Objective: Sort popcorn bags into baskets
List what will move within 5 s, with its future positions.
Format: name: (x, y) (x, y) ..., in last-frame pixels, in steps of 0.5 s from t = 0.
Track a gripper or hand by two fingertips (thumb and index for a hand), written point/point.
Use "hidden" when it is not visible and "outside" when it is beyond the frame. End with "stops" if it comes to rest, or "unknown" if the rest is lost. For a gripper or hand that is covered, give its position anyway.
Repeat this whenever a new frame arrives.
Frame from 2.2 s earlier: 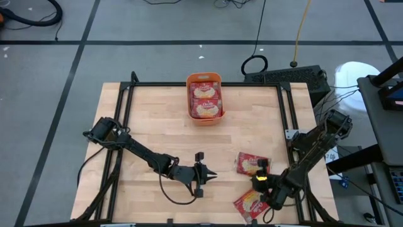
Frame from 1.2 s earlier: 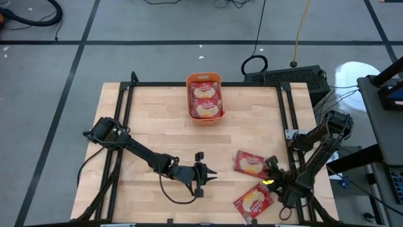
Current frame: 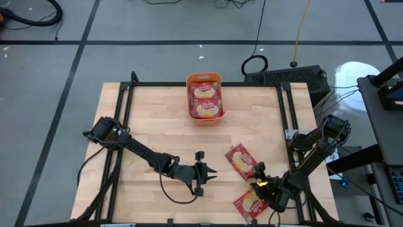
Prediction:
red popcorn bag: (243, 161) (242, 161) (239, 165) (232, 166) (229, 167) (224, 162) (215, 151) (219, 151) (219, 152) (220, 153) (223, 153)
robot's left gripper: (217, 173)/(217, 177) (217, 173)/(217, 176) (218, 172)/(217, 176) (222, 167)/(221, 180) (222, 161)/(221, 167) (220, 159)/(220, 161) (211, 153)/(211, 153) (215, 152)/(215, 153) (214, 154)/(214, 155) stops
robot's right gripper: (250, 183)/(248, 176) (247, 174)/(247, 173) (240, 178)/(240, 178) (233, 176)/(233, 176) (230, 175)/(230, 175) (227, 179)/(228, 177) (235, 170)/(240, 161) (234, 171)/(238, 162) (240, 160)/(241, 156) (229, 155)/(230, 151) (228, 153)/(229, 151)

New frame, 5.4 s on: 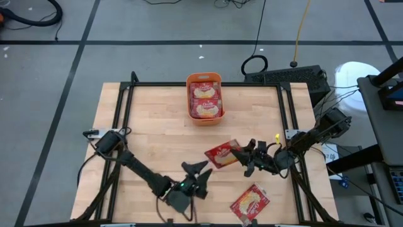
red popcorn bag: (225, 154) (225, 154) (225, 159) (225, 163) (221, 146) (213, 115) (205, 84) (203, 75) (205, 82) (205, 87) (205, 89)
operator's hand: outside outside outside outside outside outside outside outside (179, 221)/(175, 214) (179, 219)/(177, 207) (180, 218)/(178, 204)
robot's left gripper: (209, 160)/(212, 168) (203, 162)/(208, 172) (205, 163)/(206, 173) (220, 155)/(221, 171) (224, 160)/(224, 167) (221, 149)/(221, 150) (201, 91)/(201, 92) (201, 76)/(201, 77) (203, 83)/(203, 85) (201, 88)/(201, 90) (202, 88)/(202, 90)
robot's right gripper: (231, 149)/(231, 147) (230, 150)/(230, 150) (229, 161)/(229, 161) (229, 164)/(228, 163) (228, 163)/(228, 162) (232, 152)/(234, 147) (237, 138)/(242, 129) (238, 139)/(240, 132) (237, 141)/(239, 135) stops

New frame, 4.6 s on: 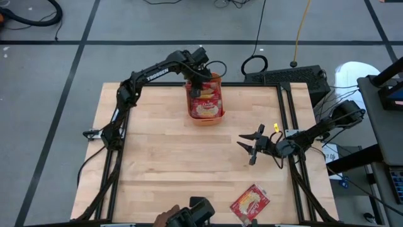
red popcorn bag: (205, 88) (205, 89) (205, 90) (205, 91) (205, 91) (205, 91) (206, 98) (206, 110) (207, 122) (207, 122) (213, 102)
orange plastic basket: (205, 99) (205, 99) (205, 99) (205, 99) (205, 99) (205, 99) (206, 106) (207, 118) (208, 131) (208, 131) (212, 110)
operator's hand: (179, 218)/(178, 205) (181, 218)/(178, 204) (189, 218)/(191, 206) (191, 219)/(195, 207) (192, 221)/(196, 209) outside outside outside outside outside outside
robot's left gripper: (201, 88)/(201, 90) (202, 88)/(202, 90) (207, 80)/(207, 87) (213, 88)/(213, 91) (210, 88)/(210, 88) (209, 87)/(209, 88) (207, 122)/(207, 122) (214, 136)/(214, 136) (201, 157)/(201, 157) (199, 159)/(199, 159) (197, 133)/(198, 134)
robot's right gripper: (237, 141)/(239, 136) (237, 141)/(238, 136) (237, 141)/(238, 136) (237, 142)/(238, 136) (237, 142)/(238, 136) (236, 143)/(238, 138) (236, 163)/(236, 157) (243, 183)/(243, 177) (229, 175)/(229, 169) (217, 164)/(218, 161) (214, 139)/(215, 137)

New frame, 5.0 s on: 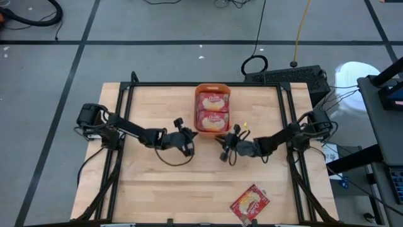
red popcorn bag: (213, 102) (213, 94) (212, 91) stops
red popcorn bag: (250, 204) (250, 204) (250, 204) (250, 204) (250, 204) (250, 204) (250, 204) (250, 204) (245, 198) (235, 183) (234, 183)
orange plastic basket: (212, 110) (212, 102) (210, 99) stops
robot's left gripper: (197, 133)/(198, 134) (199, 133)/(199, 134) (202, 126)/(202, 127) (202, 133)/(202, 133) (202, 136)/(202, 136) (202, 158)/(202, 158) (199, 163)/(199, 164) (198, 164)/(198, 165) (200, 158)/(200, 159) (201, 153)/(201, 154) (201, 165)/(200, 166)
robot's right gripper: (214, 139)/(215, 137) (214, 126)/(214, 125) (213, 127)/(213, 127) (224, 119)/(225, 119) (224, 120)/(224, 119) (230, 155)/(230, 155) (247, 192)/(247, 191) (260, 212)/(260, 206) (261, 210)/(260, 203) (240, 183)/(241, 178) (242, 186)/(244, 182)

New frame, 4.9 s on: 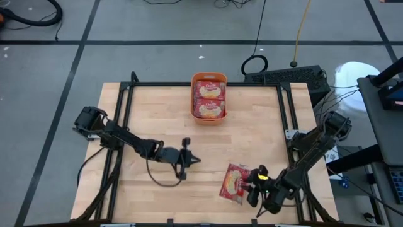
red popcorn bag: (234, 183) (234, 183) (236, 180) (238, 177) (240, 173) (241, 172) (241, 172) (241, 172) (239, 172) (233, 170) (234, 169)
robot's left gripper: (201, 160)/(201, 161) (205, 166)/(205, 167) (206, 160)/(206, 161) (207, 156)/(207, 157) (207, 153)/(207, 154) (205, 157)/(205, 158) (205, 155)/(205, 156) (205, 157)/(205, 158) (206, 150)/(206, 151) (208, 141)/(208, 142) (210, 145)/(211, 155)
robot's right gripper: (240, 185)/(243, 180) (245, 187)/(249, 183) (244, 178)/(248, 175) (240, 163)/(242, 162) (229, 156)/(229, 156) (242, 172)/(243, 169) (256, 171)/(256, 163) (254, 169)/(254, 161) (253, 166)/(253, 164) (247, 160)/(247, 160) (246, 158)/(246, 158)

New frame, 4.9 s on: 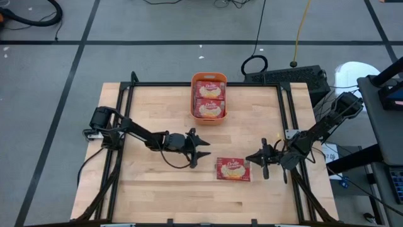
red popcorn bag: (234, 169) (234, 169) (236, 171) (238, 169) (229, 163) (219, 157) (212, 152) (212, 151) (213, 149) (216, 146) (219, 143)
robot's left gripper: (210, 145)/(210, 153) (217, 153)/(218, 164) (223, 167)/(222, 171) (225, 164)/(225, 165) (212, 150)/(212, 150) (204, 146)/(204, 147) (204, 148)/(203, 149) (205, 148)/(204, 149) (205, 145)/(206, 152) (202, 143)/(204, 157) (192, 147)/(194, 157)
robot's right gripper: (246, 158)/(246, 158) (246, 158)/(246, 158) (246, 157)/(246, 157) (245, 155)/(245, 151) (237, 154)/(239, 145) (221, 152)/(224, 143) (218, 153)/(219, 146) (220, 151)/(220, 150) (221, 151)/(221, 150) (224, 151)/(224, 151) (226, 148)/(226, 147)

